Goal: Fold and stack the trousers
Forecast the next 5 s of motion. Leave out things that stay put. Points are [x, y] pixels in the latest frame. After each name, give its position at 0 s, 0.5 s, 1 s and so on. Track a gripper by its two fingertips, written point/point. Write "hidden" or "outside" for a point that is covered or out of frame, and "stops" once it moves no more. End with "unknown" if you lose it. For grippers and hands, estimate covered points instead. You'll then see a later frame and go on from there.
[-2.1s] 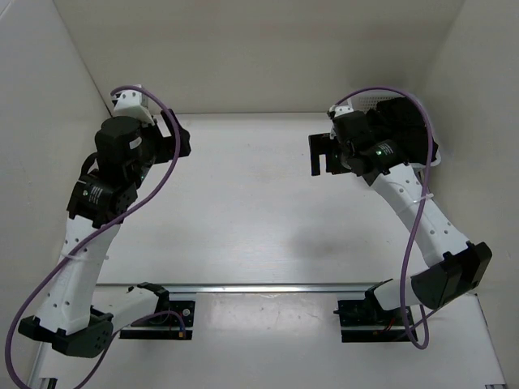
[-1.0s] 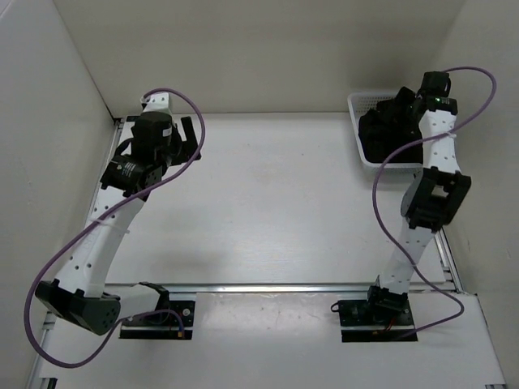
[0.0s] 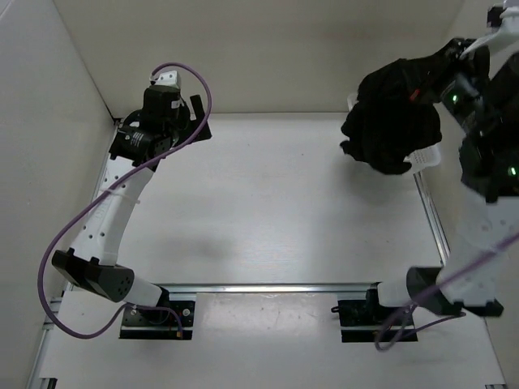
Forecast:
black trousers: [392, 112] [340, 187] [294, 246] [277, 234] [269, 185] [274, 154] [274, 216] [275, 219] [278, 192] [274, 178] [274, 178]
robot's left gripper: [176, 134]/[206, 128] [165, 140]/[195, 132] [216, 243]/[243, 246] [252, 257]/[252, 258] [193, 139]/[193, 139] [142, 159]/[173, 146] [162, 184]/[186, 175] [171, 227]/[183, 218] [160, 173]/[161, 172] [129, 192]/[138, 183] [134, 205]/[149, 186]
robot's right gripper: [404, 60]/[404, 60] [283, 164]/[310, 160] [329, 207]/[354, 215] [325, 213]/[341, 221] [327, 151]/[327, 151] [342, 131]/[364, 139] [343, 196]/[366, 207] [330, 246]/[349, 263] [332, 209]/[332, 209] [351, 191]/[368, 206] [333, 221]/[343, 235]

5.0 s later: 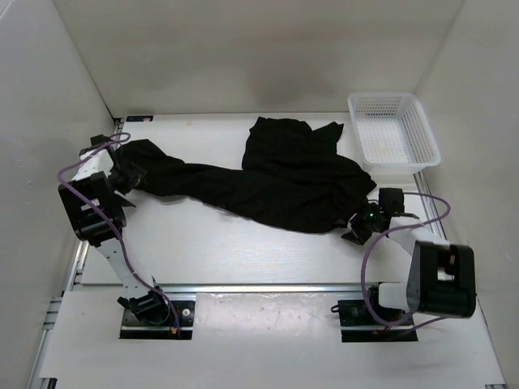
black trousers: [274, 178] [270, 178] [268, 181] [272, 185] [273, 186] [277, 191] [268, 204] [266, 207] [262, 207] [245, 208] [241, 218]
robot's left gripper: [135, 205]/[149, 186] [141, 190]/[141, 190] [124, 204]/[138, 184] [136, 206]/[145, 193] [124, 174]/[124, 174] [115, 194]/[116, 192] [138, 144]/[157, 133] [241, 162]/[264, 161] [261, 180]/[261, 180] [230, 180]/[230, 180] [213, 151]/[239, 149]
robot's right gripper: [333, 221]/[343, 235] [348, 202]/[348, 202] [370, 219]/[370, 220] [369, 222]/[369, 222] [371, 215]/[371, 215] [371, 221]/[377, 228] [382, 196]/[385, 199] [357, 189]/[368, 201] [357, 193]/[361, 196] [352, 214]/[352, 214] [346, 199]/[362, 209]

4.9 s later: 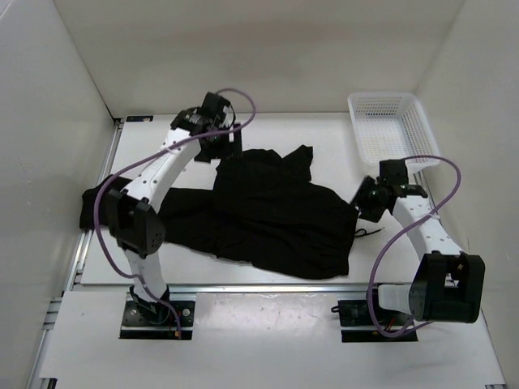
robot's left gripper: [211, 162]/[237, 160] [223, 160]/[246, 160] [232, 168]/[232, 168] [202, 126]/[228, 123] [227, 154]/[250, 154] [244, 151]/[266, 148] [230, 144]/[230, 144] [214, 180]/[238, 179] [219, 143]/[243, 142] [214, 150]/[214, 150] [133, 114]/[153, 103]
robot's right gripper: [347, 207]/[360, 215] [335, 191]/[354, 205] [344, 204]/[344, 204] [353, 198]/[353, 198] [359, 217]/[359, 217] [359, 219]/[359, 219] [356, 209]/[356, 209] [360, 215]/[360, 215] [363, 219]/[363, 219] stops

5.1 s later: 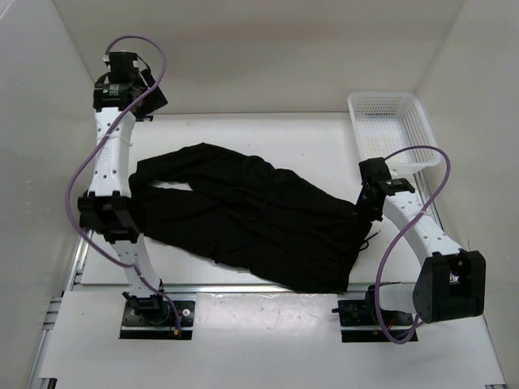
black trousers: [239, 220] [240, 219] [240, 219] [239, 218] [235, 211] [240, 209] [242, 207] [242, 207] [246, 206] [259, 203] [259, 203]
robot's left gripper: [139, 117]/[160, 105] [137, 158]/[139, 156] [135, 165]/[145, 157] [150, 163]/[151, 163] [118, 132]/[118, 132] [124, 119]/[132, 114] [110, 127]/[130, 112] [127, 221]/[143, 205] [147, 220]/[160, 209] [157, 187]/[175, 176] [129, 194]/[140, 183]
robot's right gripper: [363, 217]/[363, 217] [366, 213]/[366, 213] [362, 216]/[362, 216] [361, 214]/[361, 214] [367, 205]/[367, 205] [376, 190]/[383, 194] [380, 177]/[406, 193] [354, 222]/[370, 231] [326, 238]/[338, 246] [355, 218]/[368, 234] [370, 192]/[388, 210]

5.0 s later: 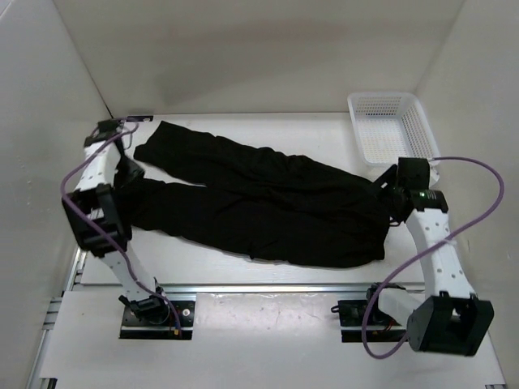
black trousers: [259, 203] [259, 203] [259, 203] [259, 203] [258, 203] [256, 199] [247, 191] [245, 191] [274, 188] stops
robot's left gripper: [129, 194]/[140, 184] [118, 223]/[130, 206] [122, 230]/[131, 216] [124, 213]/[124, 213] [116, 189]/[116, 189] [116, 188]/[116, 188] [103, 172]/[103, 172] [112, 132]/[112, 132] [149, 120]/[169, 108] [131, 144]/[151, 131] [156, 162]/[175, 151]
robot's right gripper: [370, 192]/[388, 210] [359, 208]/[378, 223] [357, 208]/[375, 224] [356, 218]/[372, 236] [348, 253]/[357, 266] [354, 258]/[354, 258] [375, 241]/[375, 241] [385, 214]/[385, 214] [379, 178]/[395, 197] [365, 210]/[381, 231] [349, 231]/[361, 255]

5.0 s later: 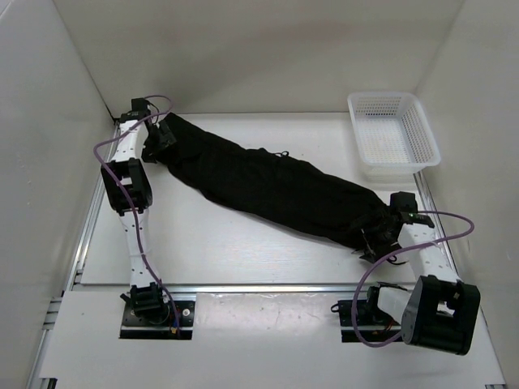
black trousers: [272, 187] [271, 189] [265, 198] [250, 213] [249, 214] [250, 215] [265, 215] [286, 217] stops
robot's left gripper: [156, 162]/[175, 151] [157, 167]/[157, 167] [135, 191]/[135, 191] [99, 204]/[113, 185] [117, 213]/[129, 197] [129, 208]/[130, 206] [137, 173]/[137, 173] [238, 217]/[258, 220] [223, 193]/[237, 192] [204, 192]/[231, 188] [226, 191]/[234, 190]
robot's right gripper: [349, 231]/[361, 255] [364, 226]/[364, 226] [377, 230]/[377, 230] [385, 209]/[401, 233] [380, 194]/[398, 217] [380, 194]/[399, 216] [381, 193]/[399, 216] [379, 195]/[398, 217] [376, 195]/[394, 217] [373, 194]/[390, 216] [372, 194]/[390, 215]

